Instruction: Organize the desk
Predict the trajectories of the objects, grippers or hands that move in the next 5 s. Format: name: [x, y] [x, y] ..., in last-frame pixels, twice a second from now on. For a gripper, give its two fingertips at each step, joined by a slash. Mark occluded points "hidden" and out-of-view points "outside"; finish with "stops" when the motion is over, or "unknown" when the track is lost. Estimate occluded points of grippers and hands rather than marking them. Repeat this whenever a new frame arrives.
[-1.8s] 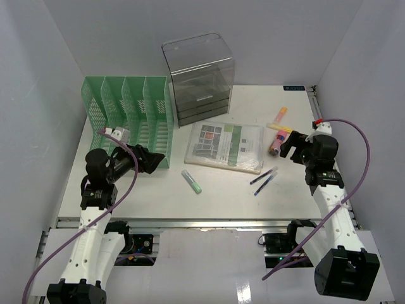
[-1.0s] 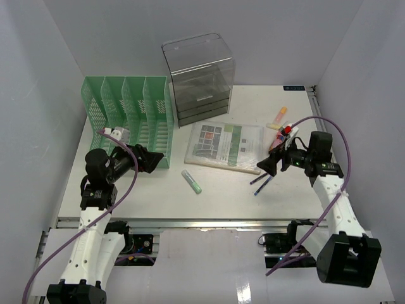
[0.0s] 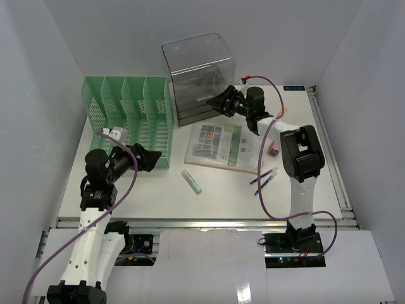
clear plastic drawer organizer with lid: [200, 78] [200, 78] [201, 78] [205, 79] [206, 80] [207, 80] [208, 81] [209, 81] [207, 81] stops
robot's left gripper: [144, 148]/[161, 152] [143, 148]/[160, 153] [148, 147]/[163, 151] [174, 134]/[185, 136] [180, 112]/[192, 111] [189, 102]/[198, 101] [198, 103]/[199, 103] [200, 101]/[201, 101] [194, 95]/[194, 95] [192, 94]/[192, 94] [190, 93]/[190, 93]
robot's right gripper: [207, 102]/[213, 107] [207, 96]/[209, 100] [209, 96]/[209, 97] [219, 96]/[219, 96] [221, 94]/[221, 94] [221, 95]/[221, 95] [222, 95]/[222, 96] [227, 110]/[230, 116] [259, 122]/[274, 126] [270, 137]/[288, 144] [272, 140]/[285, 147]

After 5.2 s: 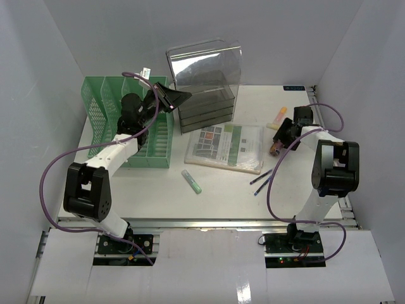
pink-capped tube: [278, 143] [262, 133] [232, 126] [203, 118] [203, 100] [197, 100] [189, 95] [191, 97] [198, 104] stops
robot's left gripper: [190, 94]/[190, 93] [189, 93]/[189, 93] [189, 92]/[189, 92] [188, 88]/[188, 87] [187, 82]/[187, 82] [187, 82]/[187, 81] [186, 83]/[187, 82] [184, 99]/[184, 98] [180, 125]/[186, 117] [196, 133]/[202, 127] [202, 127]/[205, 124]
robot's right gripper: [275, 140]/[285, 147] [272, 140]/[280, 144] [223, 130]/[227, 121] [207, 117]/[208, 108] [201, 101]/[201, 94] [199, 100]/[196, 85] [202, 115]/[196, 98] [220, 181]/[213, 170] [235, 158]/[236, 147] [238, 147]/[241, 138] [242, 144]/[245, 135]

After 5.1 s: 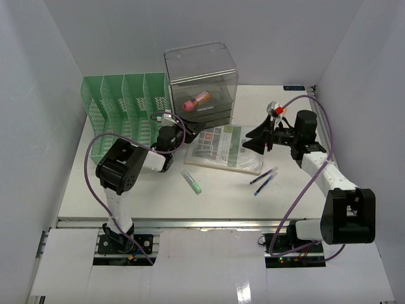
robot's left gripper: [202, 127]/[205, 123] [204, 117]/[207, 112] [208, 121]/[212, 116] [205, 124]/[208, 118] [204, 123]/[206, 119] [206, 124]/[209, 119] [203, 117]/[205, 112] [204, 116]/[204, 115] [208, 122]/[208, 121] [215, 132]/[216, 131] [211, 137]/[217, 129]
robot's right gripper: [242, 144]/[245, 135] [245, 142]/[248, 134] [250, 142]/[252, 134] [253, 141]/[256, 133] [255, 142]/[258, 134] [255, 141]/[258, 133] [256, 141]/[258, 133] [257, 141]/[259, 133] [257, 141]/[259, 133] [256, 143]/[260, 134] [257, 145]/[261, 135]

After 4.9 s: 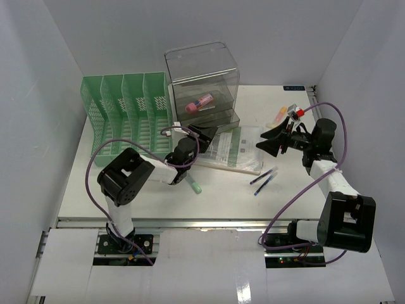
green highlighter: [192, 181] [192, 181] [192, 181] [192, 181] [192, 181] [193, 181] [193, 182] hidden hidden hidden [207, 133]
robot's left gripper: [211, 136]/[217, 127] [207, 156]/[217, 150] [180, 181]/[197, 175] [175, 193]/[194, 187] [185, 189]/[203, 182] [191, 187]/[201, 181] [193, 186]/[198, 184] [205, 160]/[209, 164] [202, 120]/[204, 125] [199, 113]/[207, 128] [180, 111]/[199, 125]
robot's right gripper: [256, 143]/[261, 135] [258, 151]/[262, 138] [260, 153]/[271, 140] [260, 152]/[273, 140] [260, 153]/[272, 141] [260, 153]/[272, 141] [260, 153]/[272, 141] [260, 153]/[272, 141] [261, 154]/[273, 141] [262, 155]/[275, 142] [272, 126]/[284, 109]

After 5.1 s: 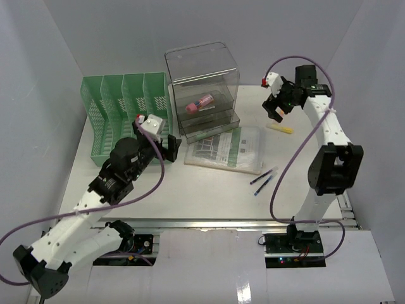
yellow highlighter: [280, 128] [280, 128] [279, 128] [279, 130] [278, 135] hidden hidden hidden [204, 117] stops
robot's left gripper: [160, 130]/[181, 140] [152, 147]/[173, 156] [149, 147]/[171, 155] stops
robot's right gripper: [270, 116]/[281, 100] [275, 133]/[282, 118] [279, 134]/[284, 123] [280, 134]/[281, 131] [276, 131]/[278, 127] [228, 130]/[227, 125] [218, 121]/[217, 113] [221, 129]/[222, 110] [265, 106]/[283, 101] [270, 106]/[287, 110] [277, 115]/[288, 120]

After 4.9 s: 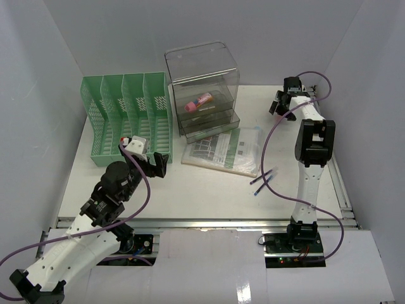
orange highlighter: [280, 116] [271, 114] [246, 114] [221, 117] hidden [208, 128] stops
clear document pouch with booklet: [223, 149] [223, 149] [223, 149] [223, 149] [223, 149] [223, 149] [223, 149] [223, 149] [223, 149] [223, 149] [232, 146]
robot's left gripper: [146, 147]/[168, 154] [147, 148]/[169, 155] [147, 148]/[168, 154] [144, 147]/[166, 153] [144, 147]/[166, 153] [143, 147]/[165, 153] [156, 150]/[176, 159] stops
robot's right gripper: [274, 114]/[288, 119] [282, 117]/[285, 119] [272, 114]/[276, 115] [223, 123]/[223, 119] [209, 125]/[208, 121] [212, 126]/[211, 111] [256, 113]/[270, 109] [253, 117]/[266, 121] [252, 127]/[264, 132] [255, 129]/[259, 131] [271, 112]/[273, 112]

